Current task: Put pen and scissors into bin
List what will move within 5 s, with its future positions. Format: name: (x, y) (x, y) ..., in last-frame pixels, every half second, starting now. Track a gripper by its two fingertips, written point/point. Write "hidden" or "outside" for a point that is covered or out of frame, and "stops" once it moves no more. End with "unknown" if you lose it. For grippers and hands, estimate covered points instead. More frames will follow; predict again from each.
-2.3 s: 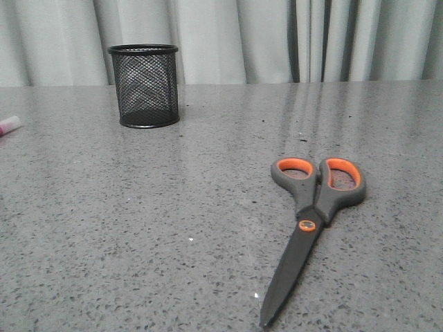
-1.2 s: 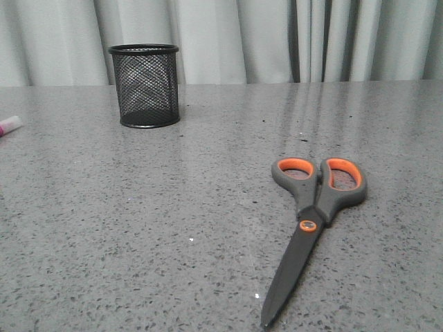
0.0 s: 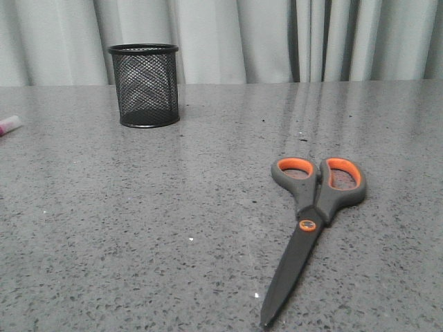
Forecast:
pink pen: (7, 126) (7, 126) (7, 126) (7, 126) (61, 32) (114, 14) (153, 35) (144, 71) stops
robot's left gripper: outside outside outside outside (70, 29)/(76, 26) outside (158, 25)/(163, 23) outside outside stops
robot's right gripper: outside outside outside outside outside outside outside outside outside (286, 77)/(354, 80) (287, 167)/(364, 164)

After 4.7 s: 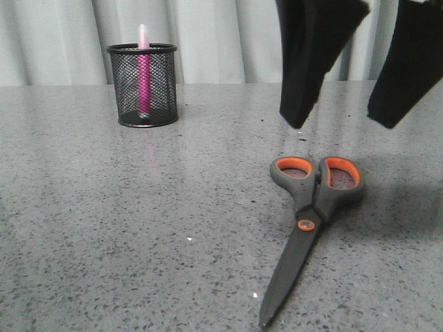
grey and orange scissors: (310, 219) (308, 218) (306, 218) (295, 173) (270, 57) (184, 8) (136, 10) (142, 21) (141, 28) (141, 35) (142, 40)
robot's right gripper: (294, 118)/(369, 118) (284, 202)/(363, 198) (255, 219)/(330, 221) (296, 210)/(328, 208) (287, 90)/(309, 85) outside outside outside (122, 9)/(135, 9) (122, 15)/(136, 16) (122, 17)/(141, 19)

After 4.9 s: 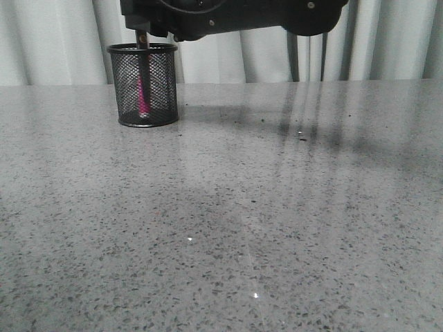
grey and orange scissors: (143, 39) (142, 44) (116, 47) stops
robot's right gripper: (121, 17)/(141, 18) (121, 17)/(142, 19) (115, 17)/(147, 19) outside stops

